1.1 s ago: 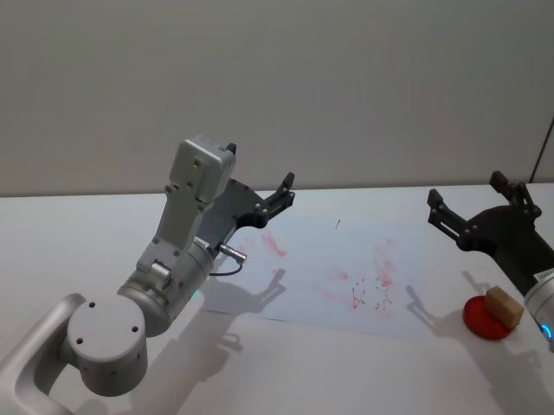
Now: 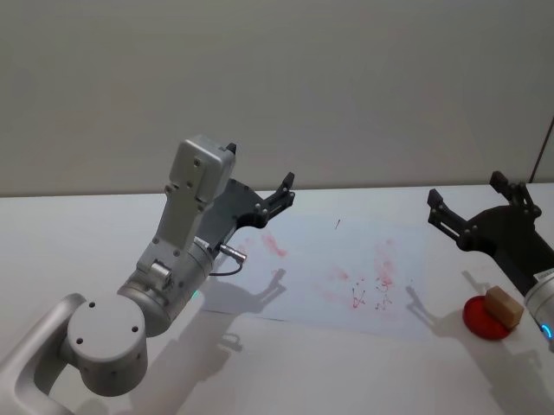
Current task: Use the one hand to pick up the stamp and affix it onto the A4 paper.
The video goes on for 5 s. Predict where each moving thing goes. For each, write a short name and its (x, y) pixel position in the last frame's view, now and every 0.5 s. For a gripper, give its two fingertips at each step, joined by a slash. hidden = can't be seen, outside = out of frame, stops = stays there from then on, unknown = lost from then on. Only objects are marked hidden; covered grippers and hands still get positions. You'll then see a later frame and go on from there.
wooden stamp: (504, 307) (504, 307) (504, 307) (504, 307) (504, 307) (504, 307) (504, 306) (483, 293) (417, 273) (386, 283) (375, 295)
robot's right gripper: (432, 198)/(491, 180) (462, 221)/(520, 204) (498, 269)/outside (494, 304)/(546, 281) (485, 321)/(535, 297) (490, 320)/(520, 305) (500, 317)/(511, 312) (480, 305)/(491, 299) (418, 287)/(428, 279) (381, 295)/(390, 287) (373, 308)/(382, 300)

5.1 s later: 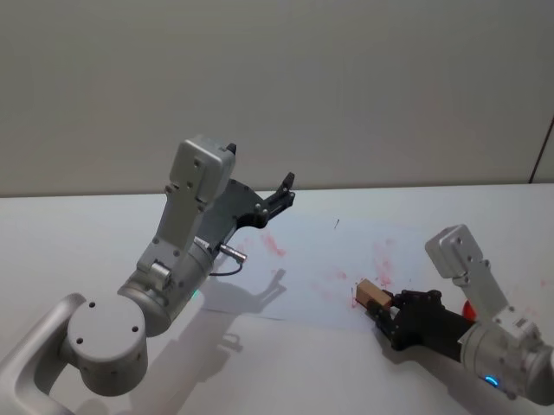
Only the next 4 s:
wooden stamp: (374, 297) (374, 297) (385, 246) (461, 232) (500, 260) (509, 283) (511, 300) (513, 316) (512, 316)
robot's right gripper: (373, 310)/(381, 302) (372, 309)/(381, 301) (383, 256)/(393, 249) (456, 244)/(467, 239) (501, 273)/(512, 267) (507, 294)/(517, 288) (509, 311)/(522, 303) (498, 322)/(534, 301) (494, 327)/(540, 300)

